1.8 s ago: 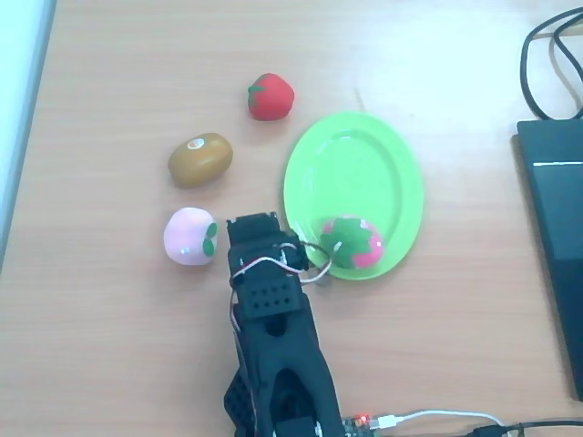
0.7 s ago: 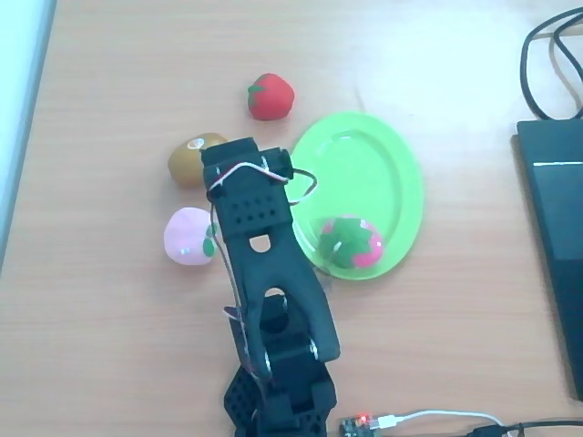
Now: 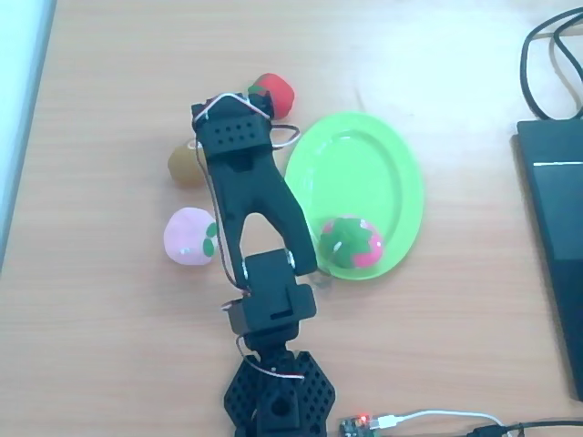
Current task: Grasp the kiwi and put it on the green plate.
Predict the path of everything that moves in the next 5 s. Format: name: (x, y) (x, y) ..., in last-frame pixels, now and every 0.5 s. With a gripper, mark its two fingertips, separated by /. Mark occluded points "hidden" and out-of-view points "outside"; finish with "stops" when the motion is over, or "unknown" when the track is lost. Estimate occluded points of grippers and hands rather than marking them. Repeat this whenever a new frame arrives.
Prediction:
gripper: (230, 163)/(221, 133) (220, 174)/(200, 126) (218, 173)/(199, 124) (220, 180)/(200, 133) (220, 185)/(201, 139) (220, 186)/(203, 145) (216, 186)/(199, 150) (213, 165)/(196, 126) (249, 142)/(239, 102) (291, 145)/(288, 103) (333, 184)/(337, 144)

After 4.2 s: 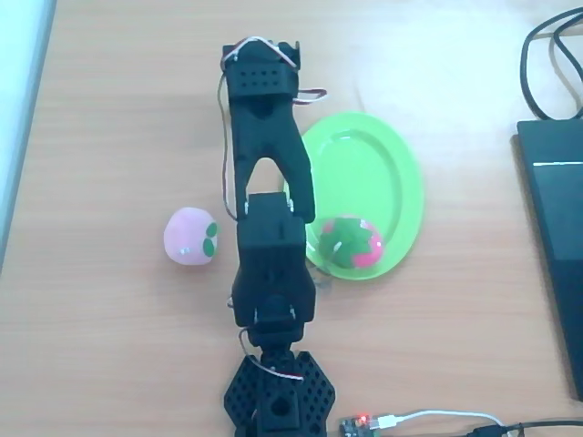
brown kiwi: hidden hidden hidden (351, 185) (355, 186) (373, 194) (378, 199) stops
gripper: (262, 136)/(255, 94) (303, 159)/(303, 118) (343, 193)/(349, 154) (348, 206)/(355, 169) (346, 214)/(353, 176) (334, 207)/(340, 165) (317, 199)/(319, 156) (293, 182)/(292, 179) (264, 209)/(264, 209) (259, 250)/(259, 250) (259, 267)/(259, 267)

